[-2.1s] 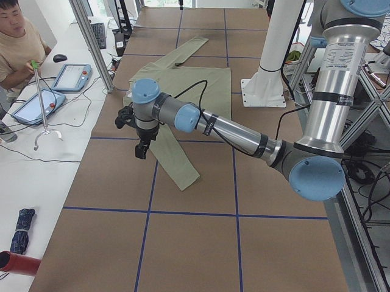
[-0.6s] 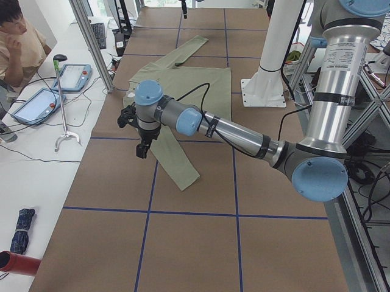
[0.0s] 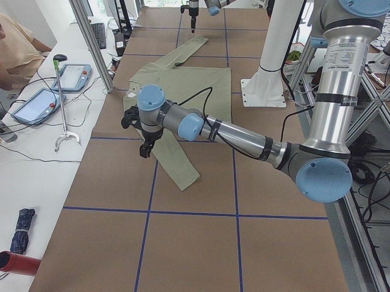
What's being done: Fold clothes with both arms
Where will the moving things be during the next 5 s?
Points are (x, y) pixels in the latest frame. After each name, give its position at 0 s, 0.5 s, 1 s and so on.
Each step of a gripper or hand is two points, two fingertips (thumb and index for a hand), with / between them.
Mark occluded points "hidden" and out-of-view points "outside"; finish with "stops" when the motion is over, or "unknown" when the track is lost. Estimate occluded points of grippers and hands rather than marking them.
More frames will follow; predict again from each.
robot's right gripper: (193, 34)/(194, 30) (196, 36)/(198, 33) (197, 37)/(199, 34) (197, 38)/(199, 35) (198, 37)/(198, 37) (198, 37)/(198, 37) (197, 38)/(199, 35) (197, 38)/(199, 35) (198, 38)/(198, 37) (197, 36)/(197, 36) (189, 33)/(189, 33)

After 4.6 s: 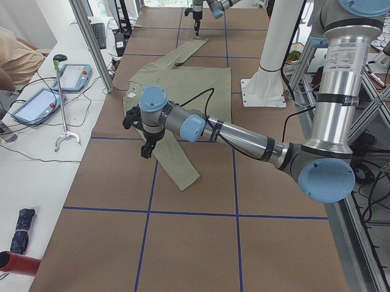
robot's left gripper: (149, 156)/(159, 139) (148, 154)/(159, 137) (147, 150)/(158, 134) (147, 150)/(158, 133) (147, 151)/(158, 134) (147, 151)/(158, 135) (148, 152)/(159, 136) (154, 169)/(160, 152) (166, 186)/(169, 169) (172, 192)/(175, 176) (176, 193)/(179, 179)
robot's right gripper: (196, 36)/(196, 36) (187, 33)/(187, 33) (173, 42)/(174, 42) (159, 64)/(159, 64) (159, 90)/(160, 90) (157, 100)/(158, 99) (152, 101)/(159, 97) (155, 91)/(162, 87) (160, 76)/(167, 73) (162, 72)/(169, 70) (167, 57)/(173, 55)

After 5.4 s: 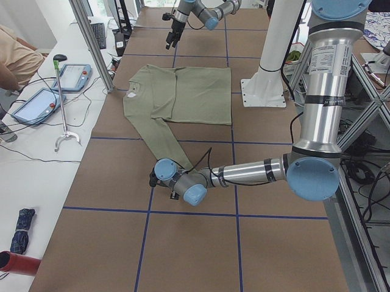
olive green long-sleeved shirt: (174, 107) (174, 107) (174, 106) (174, 105) (175, 102) (175, 99) (176, 96) stops
robot's left gripper: (178, 194)/(181, 181) (181, 193)/(183, 181) (183, 187)/(184, 182) (191, 166)/(191, 166) (177, 116)/(177, 116) (165, 71)/(165, 70) (165, 60)/(165, 59) (166, 60)/(165, 59) (167, 58)/(166, 52) (175, 60)/(172, 47) (181, 77)/(180, 64)
robot's right gripper: (167, 50)/(173, 48) (167, 50)/(173, 48) (167, 50)/(173, 48) (166, 48)/(172, 46) (166, 37)/(171, 34) (168, 27)/(172, 23) (169, 21)/(173, 18) (170, 20)/(174, 17) (171, 20)/(175, 16) (173, 24)/(178, 21) (186, 47)/(191, 44)

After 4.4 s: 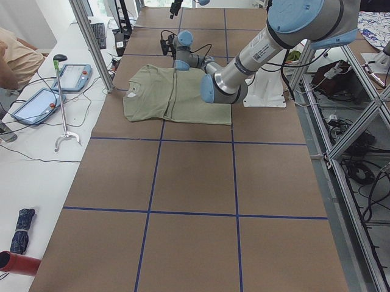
hand on the left: (2, 43)/(6, 45) (2, 43)/(6, 45) (2, 43)/(6, 45) (2, 43)/(5, 46) (2, 43)/(5, 46) (2, 43)/(5, 46) (2, 43)/(6, 46) (2, 43)/(6, 46) (2, 43)/(6, 46) (3, 43)/(8, 45) (12, 39)/(18, 40)
robot's left gripper: (174, 58)/(171, 46) (180, 75)/(179, 62) (186, 83)/(185, 69) (186, 83)/(185, 69) (186, 83)/(185, 69) (186, 83)/(185, 69) (186, 83)/(185, 69) (192, 97)/(190, 84) (211, 113)/(208, 102) (225, 124)/(222, 114) (229, 129)/(225, 119)
robot's right gripper: (172, 22)/(176, 19) (183, 43)/(188, 40) (204, 64)/(210, 61) (220, 70)/(226, 66) (225, 71)/(230, 68) (226, 71)/(230, 68) (230, 70)/(230, 70) stops

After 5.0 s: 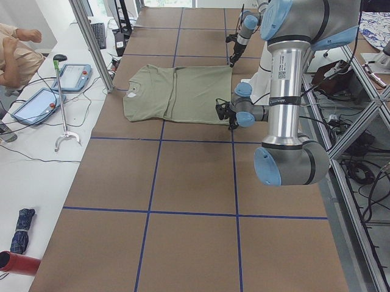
olive green long-sleeved shirt: (177, 95) (178, 95) (178, 94) (181, 92) (183, 90) (175, 91) (169, 92) (165, 92) (163, 92) stops
hand on the left: (12, 39)/(18, 40) (14, 40)/(20, 42) (15, 42)/(22, 43) (15, 41)/(21, 42) (14, 41)/(20, 41) (15, 40)/(21, 41) (14, 40)/(20, 41) (14, 41)/(20, 42) (15, 43)/(21, 45) (25, 47)/(30, 50) (35, 51)/(40, 55)
hand on the right: (34, 40)/(39, 42) (35, 46)/(40, 48) (35, 53)/(40, 55) (35, 55)/(40, 57) (35, 55)/(40, 57) (36, 55)/(41, 57) (36, 56)/(40, 58) (36, 56)/(40, 58) (36, 55)/(41, 57) outside outside
robot's left gripper: (229, 129)/(225, 119) (229, 127)/(226, 120) (230, 124)/(229, 123) (233, 117)/(233, 116) (237, 99)/(237, 99) (227, 85)/(227, 85) (196, 84)/(196, 84) (171, 93)/(171, 92) (155, 105)/(155, 105) (147, 115)/(147, 115) (145, 116)/(145, 116)
robot's right gripper: (231, 67)/(231, 67) (231, 67)/(231, 67) (231, 67)/(231, 67) (232, 63)/(233, 63) (233, 55)/(233, 55) (217, 49)/(217, 49) (192, 48)/(192, 48) (169, 53)/(169, 53) (156, 59)/(156, 59) (152, 62)/(152, 62) (150, 63)/(150, 62)

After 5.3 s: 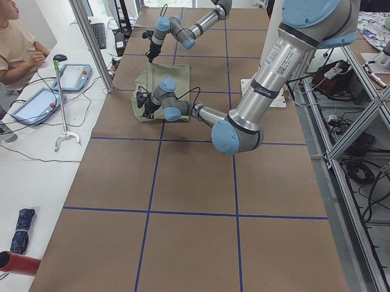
olive green long-sleeved shirt: (161, 93) (161, 93) (161, 93) (161, 93) (161, 93) (161, 93) (169, 90) (187, 85) (204, 79) (209, 77) (210, 77)
hand on the left: (40, 54)/(44, 58) (33, 47)/(35, 48) (25, 40)/(26, 38) (18, 34)/(17, 28) (25, 40)/(27, 37) (33, 46)/(37, 48) (38, 48)/(44, 51) (41, 45)/(47, 46) (44, 41)/(50, 42) (44, 38)/(50, 38) (41, 35)/(47, 34)
hand on the right: outside outside outside (26, 39)/(23, 35) (32, 42)/(31, 40) (38, 45)/(40, 46) (42, 45)/(45, 47) (42, 40)/(47, 42) (43, 36)/(48, 37) (42, 34)/(47, 34) (41, 32)/(45, 32)
robot's left gripper: (144, 116)/(144, 116) (143, 119)/(143, 115) (142, 115)/(142, 104) (144, 112)/(144, 101) (144, 111)/(144, 100) (144, 109)/(144, 99) (144, 109)/(144, 99) (145, 106)/(145, 95) (159, 96)/(158, 85) (172, 91)/(170, 79) (182, 98)/(178, 86)
robot's right gripper: (150, 63)/(150, 62) (148, 63)/(152, 61) (156, 58)/(164, 56) (173, 61)/(182, 60) (179, 65)/(187, 63) (183, 67)/(188, 66) (187, 65)/(188, 65) (203, 59)/(203, 59) (237, 59)/(237, 59) (253, 62)/(256, 59) (240, 55)/(247, 52)

